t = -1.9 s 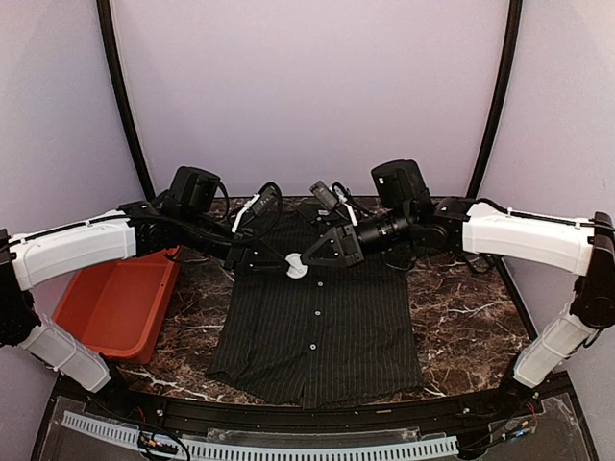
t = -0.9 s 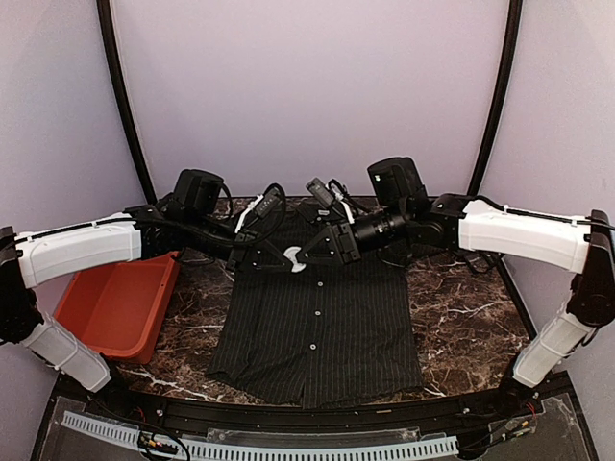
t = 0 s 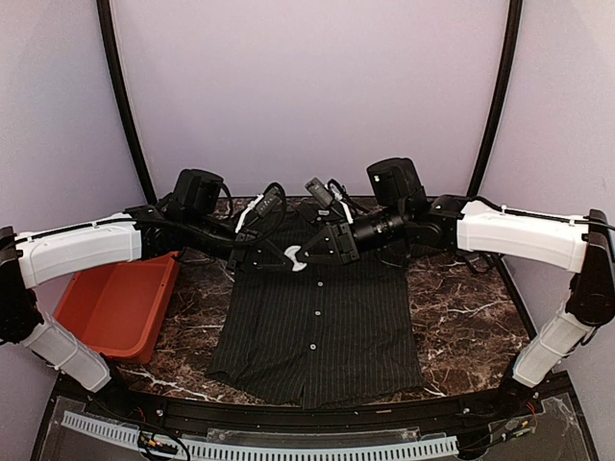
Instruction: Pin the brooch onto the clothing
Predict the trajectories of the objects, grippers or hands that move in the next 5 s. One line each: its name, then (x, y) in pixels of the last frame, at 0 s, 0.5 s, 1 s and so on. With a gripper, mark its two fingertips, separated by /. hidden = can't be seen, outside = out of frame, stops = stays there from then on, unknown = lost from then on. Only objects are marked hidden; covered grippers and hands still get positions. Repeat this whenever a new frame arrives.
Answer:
round white brooch: (295, 257) (297, 264) (297, 266) (296, 266) (297, 267) (297, 271) (295, 273) stops
robot's right gripper: (297, 258)/(298, 257) (303, 262)/(304, 261) (303, 264)/(305, 263) (300, 264)/(301, 263) (301, 264)/(301, 264) (301, 269)/(301, 269) stops

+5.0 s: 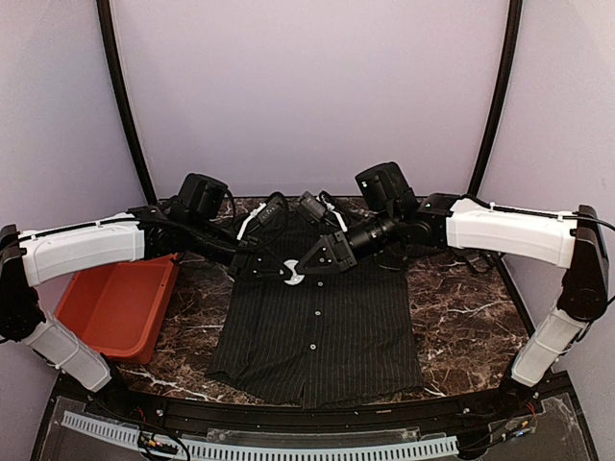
robot's left gripper: (289, 272)/(290, 275) (289, 273)/(290, 274) (290, 274)/(290, 274) (290, 276)/(290, 277) (289, 269)/(290, 270) (285, 256)/(288, 258) (280, 262)/(284, 267) (280, 266)/(285, 272) stops

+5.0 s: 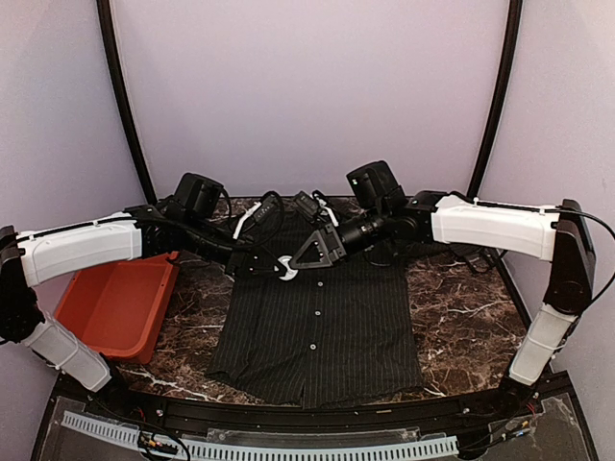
round white brooch: (286, 268) (286, 267) (285, 268) (284, 269) (284, 265) (289, 268) (297, 265) (305, 241) (295, 243) stops
robot's left gripper: (283, 269)/(284, 271) (285, 269)/(286, 270) (284, 270)/(285, 270) (284, 270)/(285, 270) (279, 263)/(283, 263) (273, 248)/(280, 247) (271, 247)/(280, 246) (277, 249)/(283, 248) (286, 247)/(287, 247) stops
robot's right gripper: (291, 266)/(291, 266) (290, 266)/(290, 266) (289, 268)/(289, 268) (288, 268)/(288, 268) (286, 263)/(286, 263) (293, 267)/(293, 267) (301, 266)/(301, 266) (309, 237)/(309, 237) (297, 244)/(297, 244) stops

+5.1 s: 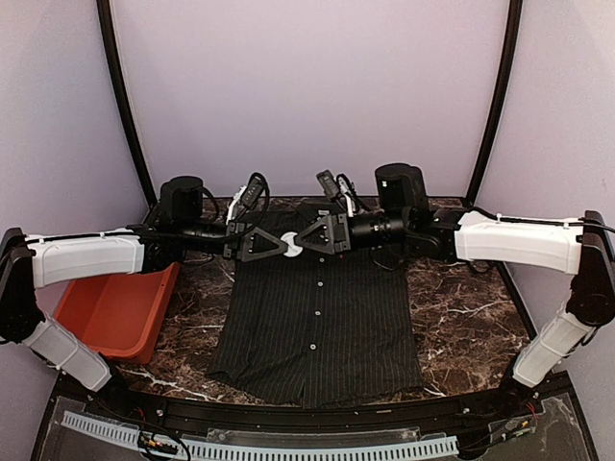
round white brooch: (291, 244) (292, 243) (297, 237) (316, 216) (324, 217) (325, 218) (314, 220) (300, 228) (293, 230) (295, 235) (299, 242)
robot's left gripper: (286, 248)/(286, 248) (286, 248)/(286, 248) (270, 233)/(273, 235) (217, 205)/(243, 204) (237, 214)/(260, 225) (257, 233)/(270, 245) (267, 243)/(267, 244) (263, 244)/(263, 244) (259, 240)/(260, 240) (248, 224)/(262, 232) (273, 223)/(280, 239)
robot's right gripper: (296, 240)/(299, 240) (298, 240)/(298, 240) (303, 236)/(303, 236) (320, 206)/(320, 206) (333, 211)/(333, 211) (328, 215)/(328, 215) (317, 217)/(317, 217) (303, 225)/(303, 225) (295, 227)/(295, 227) (297, 231)/(297, 231) (304, 238)/(304, 238)

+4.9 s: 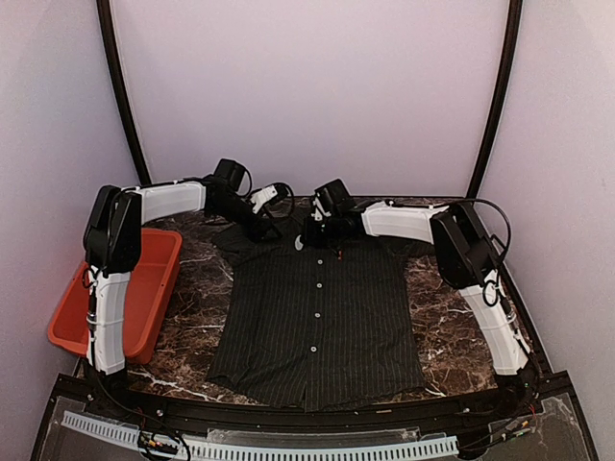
round white brooch: (299, 242) (299, 239) (298, 236) (295, 234) (293, 232) (294, 236) (296, 237) (293, 239) (291, 241) (287, 243) (287, 247)
robot's left gripper: (272, 221)/(280, 237) (270, 238)/(275, 249) (271, 245)/(274, 253) (274, 249)/(274, 250) (273, 254)/(273, 254) (275, 250)/(275, 251) stops
robot's right gripper: (303, 239)/(303, 239) (303, 233)/(303, 233) (303, 235)/(303, 235) (301, 228)/(301, 228) (298, 229)/(298, 229) (298, 231)/(298, 231) (300, 235)/(300, 235) (296, 237)/(296, 237) (294, 237)/(294, 237) (291, 244)/(291, 244) (291, 247)/(291, 247)

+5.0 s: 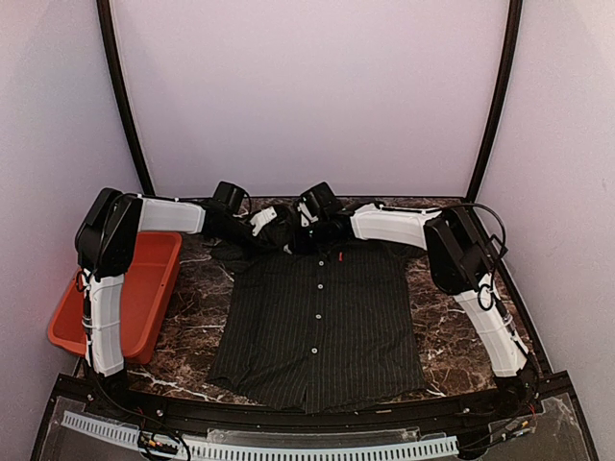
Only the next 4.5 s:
round white brooch: (287, 247) (288, 250) (289, 250) (290, 251) (292, 255) (293, 256) (294, 257) (293, 259) (294, 261) (295, 253)
robot's right gripper: (291, 247)/(291, 247) (293, 248)/(293, 248) (292, 249)/(292, 249) (293, 247)/(293, 247) (295, 253)/(295, 253) (296, 253)/(296, 253) (300, 257)/(300, 257) (299, 255)/(299, 255) (299, 257)/(299, 257) (300, 249)/(300, 249)

